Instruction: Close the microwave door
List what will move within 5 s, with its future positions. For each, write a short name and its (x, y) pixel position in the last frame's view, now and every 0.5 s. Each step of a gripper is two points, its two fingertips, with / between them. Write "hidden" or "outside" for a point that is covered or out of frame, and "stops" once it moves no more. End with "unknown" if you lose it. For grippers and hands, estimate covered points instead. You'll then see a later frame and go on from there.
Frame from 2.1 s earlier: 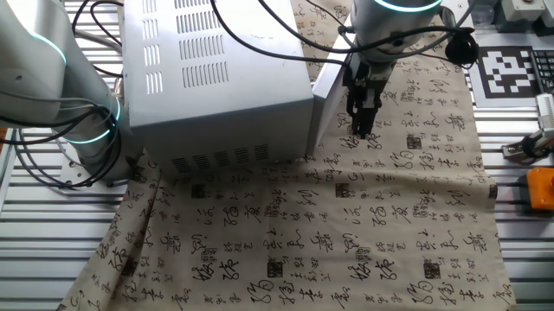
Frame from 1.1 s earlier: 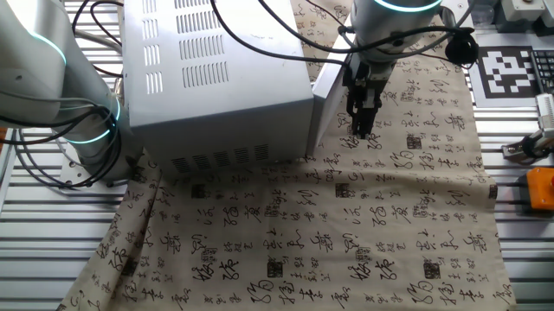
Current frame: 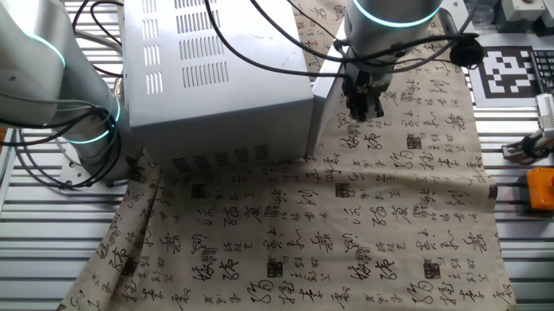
gripper: (352, 105)/(354, 115) (353, 109)/(353, 109) (353, 109)/(353, 109) (353, 109)/(353, 109) (370, 104)/(370, 104) (387, 84)/(387, 84) (393, 69)/(393, 69) (397, 64)/(397, 64) stops

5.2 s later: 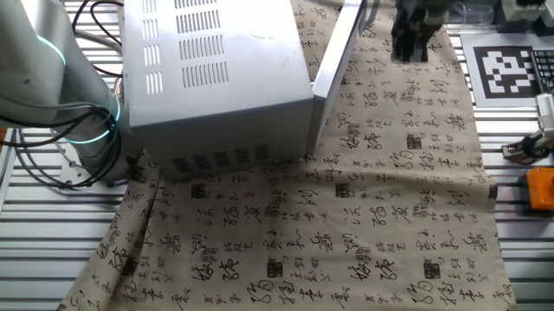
silver microwave door: (335, 71) (333, 70) (331, 69) (328, 67) (323, 66) (319, 64) (317, 65) (315, 65) stops
gripper: (396, 55)/(396, 55) (390, 24)/(390, 24) (371, 10)/(371, 10) (355, 3)/(355, 3) outside (332, 2)/(332, 2) (326, 4)/(326, 4) (320, 8)/(320, 8) (315, 10)/(315, 10) (309, 14)/(309, 14) (307, 13)/(307, 13)

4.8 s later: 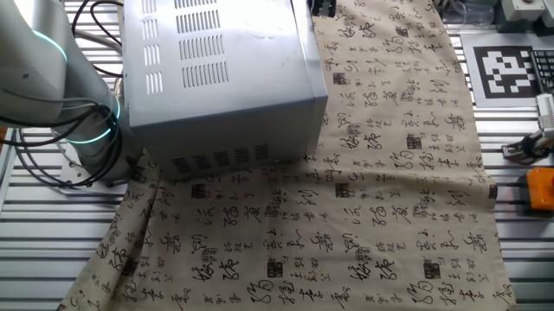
gripper: (308, 14)/(308, 14) (307, 13)/(307, 13) (316, 6)/(316, 6) (327, 1)/(327, 1) (326, 1)/(326, 1) (325, 1)/(325, 1) outside outside outside outside outside

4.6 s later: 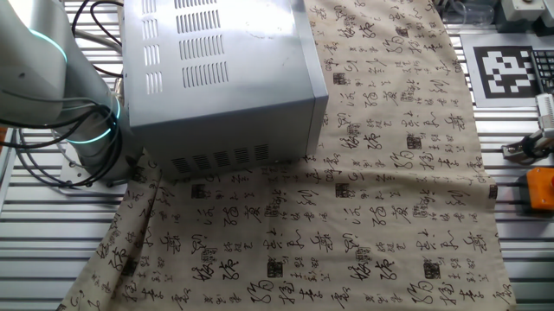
gripper: outside outside (332, 9)/(332, 9) (345, 13)/(345, 13) (344, 17)/(344, 17) (344, 16)/(344, 16) (345, 14)/(345, 14) (345, 13)/(345, 13) (344, 13)/(344, 13) (345, 13)/(345, 13) (357, 14)/(357, 14)

